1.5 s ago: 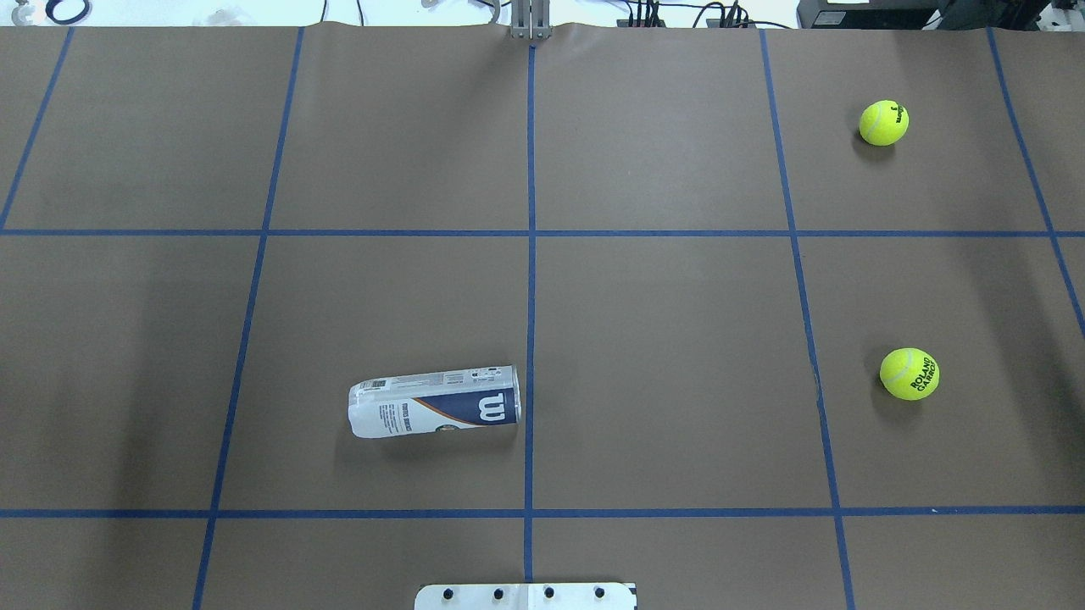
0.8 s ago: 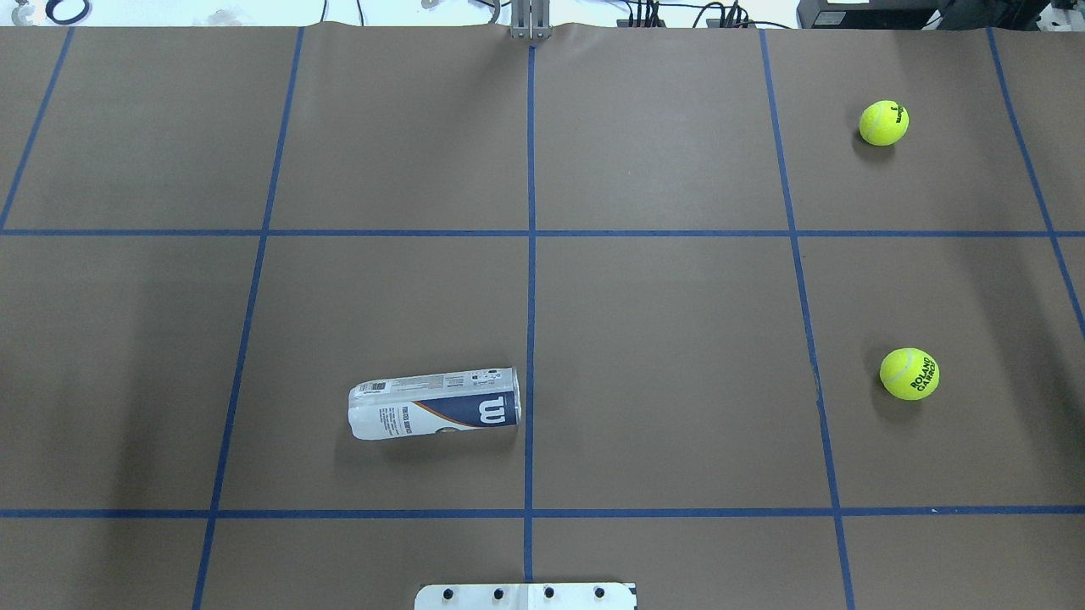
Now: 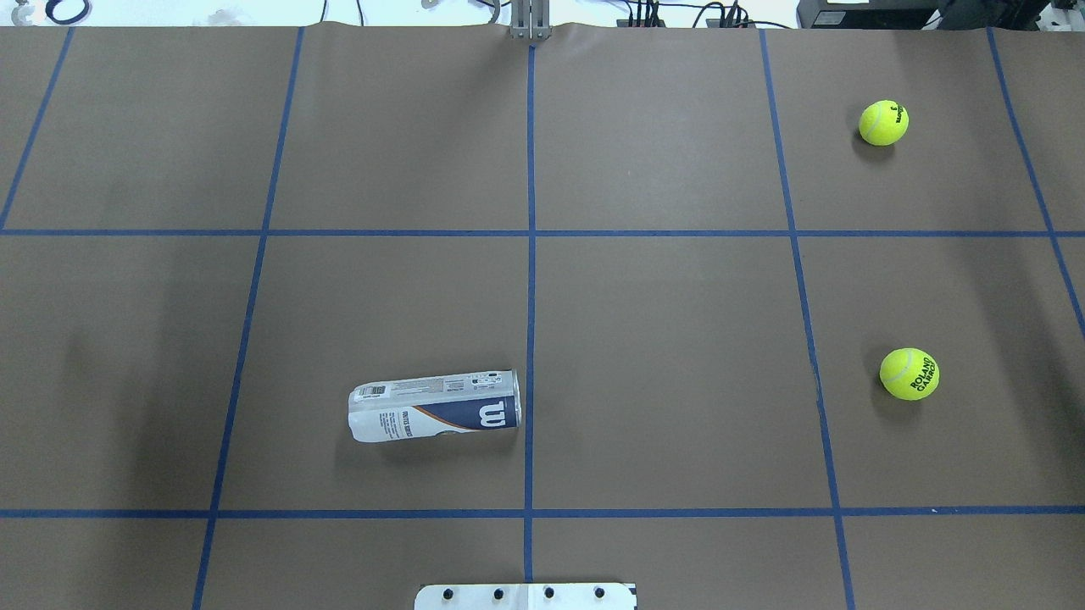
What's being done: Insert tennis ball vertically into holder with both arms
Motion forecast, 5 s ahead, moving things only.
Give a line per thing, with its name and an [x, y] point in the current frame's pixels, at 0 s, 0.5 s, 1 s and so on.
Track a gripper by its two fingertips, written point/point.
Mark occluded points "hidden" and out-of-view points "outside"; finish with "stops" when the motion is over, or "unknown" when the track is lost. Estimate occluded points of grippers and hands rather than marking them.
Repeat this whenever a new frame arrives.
robot's left gripper: outside [125, 191]/[155, 236] [285, 215]/[309, 266] [387, 260]/[406, 316] [439, 282]/[450, 346] [489, 326]/[495, 394] [510, 346]/[510, 415] [518, 349]/[519, 418] [520, 354]/[521, 421] stops

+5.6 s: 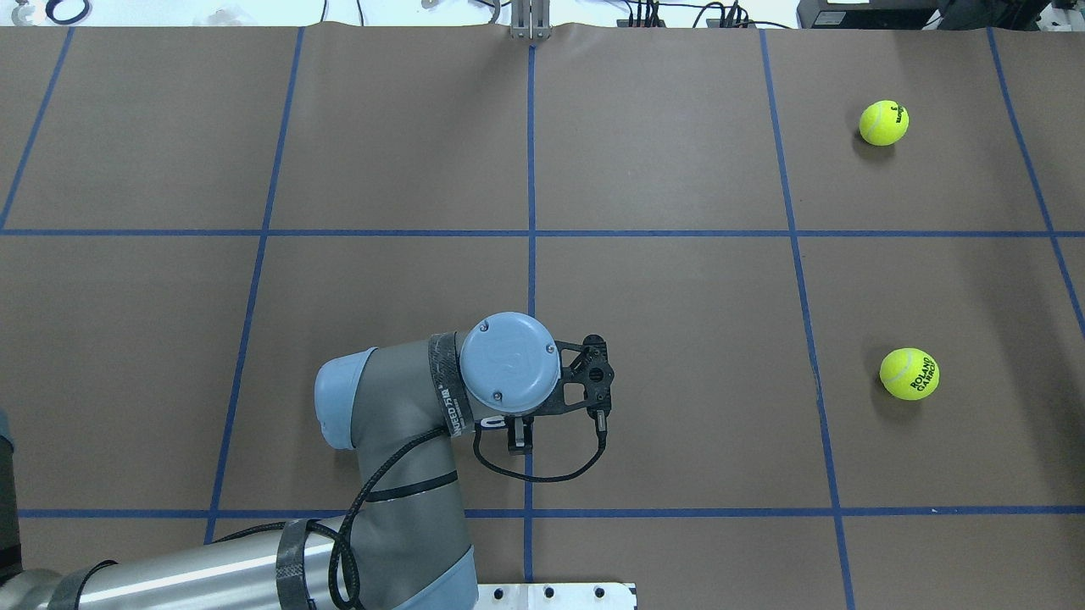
clear tennis ball can: [434, 403] [434, 403] [434, 402] [434, 401] [434, 400] [435, 397] [441, 388] [491, 314] [541, 240] [573, 195] [554, 225]
robot's left gripper: [515, 361]/[518, 426] [514, 361]/[517, 426] [512, 362]/[516, 427] [512, 362]/[516, 426] [513, 362]/[516, 424] [515, 364]/[518, 419] [534, 308]/[542, 365] [560, 176]/[586, 235] [588, 110]/[628, 162] [579, 106]/[620, 155] [543, 139]/[578, 188]
robot's right gripper: outside outside outside outside outside outside outside outside outside outside [994, 233]/[1046, 220]

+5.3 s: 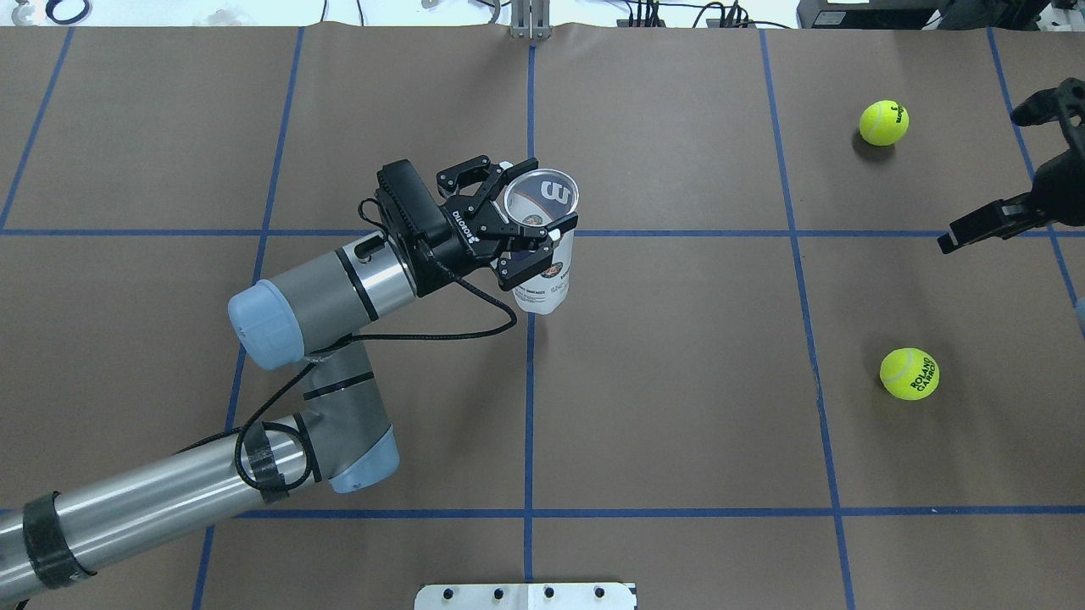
clear tennis ball can: [542, 244] [545, 256] [549, 277] [553, 291] [553, 291] [553, 291] [553, 291] [548, 291] [541, 291] stops
Roland Garros tennis ball: [909, 373] [909, 373] [909, 373] [908, 373] [907, 374] [905, 374] [900, 365] [850, 318] [755, 249] [673, 226] [604, 229]
robot's left gripper: [538, 169]/[574, 217] [547, 201]/[582, 250] [553, 222]/[587, 275] [553, 225]/[587, 279] [554, 225]/[588, 279] [553, 225]/[588, 279] [552, 225]/[587, 279] [541, 222]/[576, 276] stops
robot's right gripper: [943, 247]/[998, 234] [907, 274]/[963, 260] [900, 325]/[955, 310] [876, 357]/[934, 342] [876, 373]/[933, 357] [876, 378]/[927, 363] [871, 370]/[912, 357] [829, 312]/[872, 306] [729, 238]/[780, 240] [645, 215]/[701, 223] [562, 218]/[621, 230]

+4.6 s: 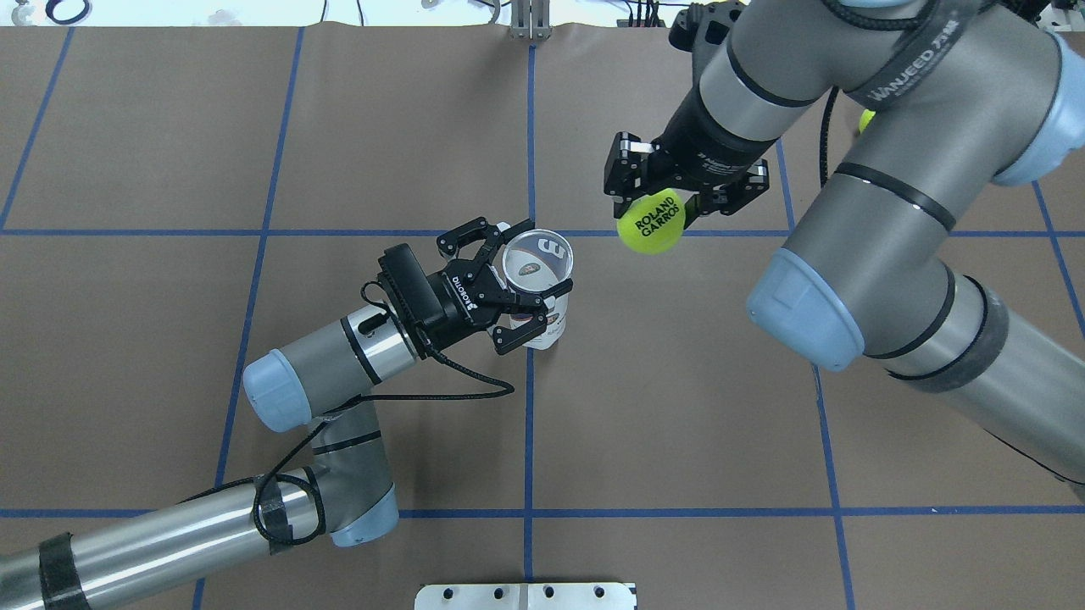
Roland Garros tennis ball: [651, 220] [586, 233] [572, 241] [549, 257] [544, 259] [542, 262] [537, 271] [539, 273] [535, 295] [533, 316] [532, 322]
robot's right gripper: [617, 213]/[674, 223] [552, 223]/[611, 234] [535, 238]/[594, 248] [516, 247]/[575, 256] [513, 249]/[572, 258] [503, 245]/[584, 256] [504, 245]/[585, 256] [509, 244]/[590, 255] [545, 231]/[625, 244] [660, 189]/[734, 195] [823, 116]/[893, 114]

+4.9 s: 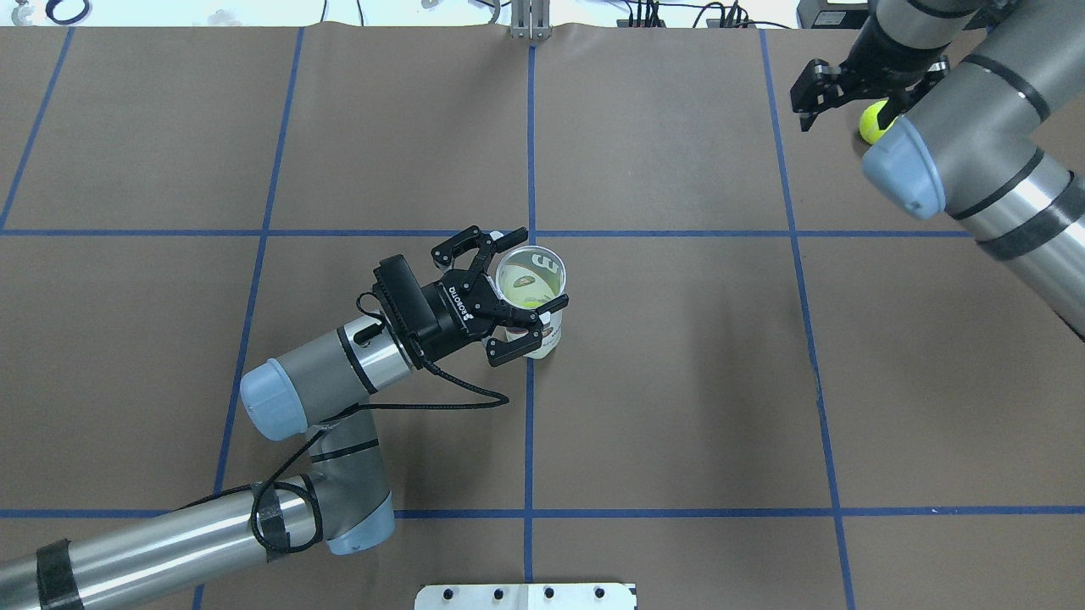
Wilson tennis ball: [883, 122] [883, 122] [883, 122] [883, 122] [883, 122] [883, 122] [850, 100] [748, 116] [604, 198] [519, 264] [521, 267]
robot's right gripper: [801, 128]/[872, 126] [863, 93]/[926, 95] [854, 99]/[912, 105] [854, 117]/[911, 122] [859, 117]/[915, 121] [862, 118]/[906, 121] [837, 89]/[878, 97] [735, 95]/[782, 119] [571, 182]/[620, 215] [496, 244]/[548, 276] [495, 252]/[546, 282]

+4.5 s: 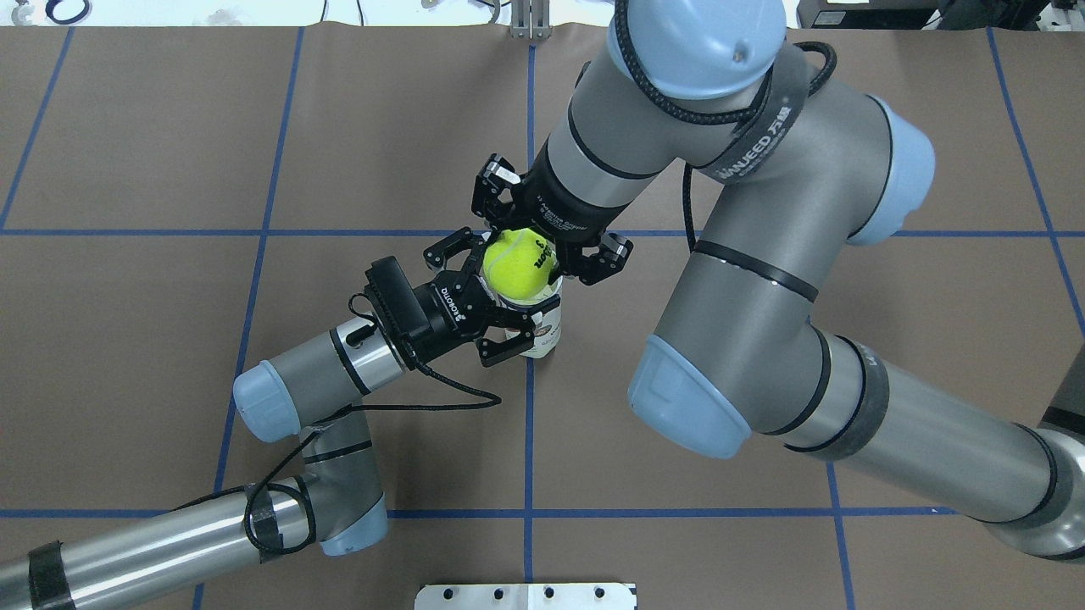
Wilson tennis ball: [519, 264] [521, 267] [523, 269] [526, 268] [527, 288] [529, 300] stops
robot's left gripper: [519, 236]/[557, 296] [518, 236]/[555, 296] [517, 237]/[554, 297] [517, 237]/[554, 297] [516, 236]/[554, 295] [515, 231]/[555, 293] [413, 233]/[456, 298] [300, 204]/[354, 260] [281, 179]/[339, 221] [219, 144]/[277, 179] [141, 101]/[193, 141]
robot's right gripper: [496, 244]/[548, 276] [495, 252]/[546, 282] [501, 248]/[552, 277] [505, 246]/[555, 274] [496, 235]/[567, 276] [522, 217]/[593, 259] [567, 204]/[636, 247] [646, 179]/[715, 213] [736, 149]/[808, 173] [785, 133]/[858, 150] [845, 119]/[919, 129]

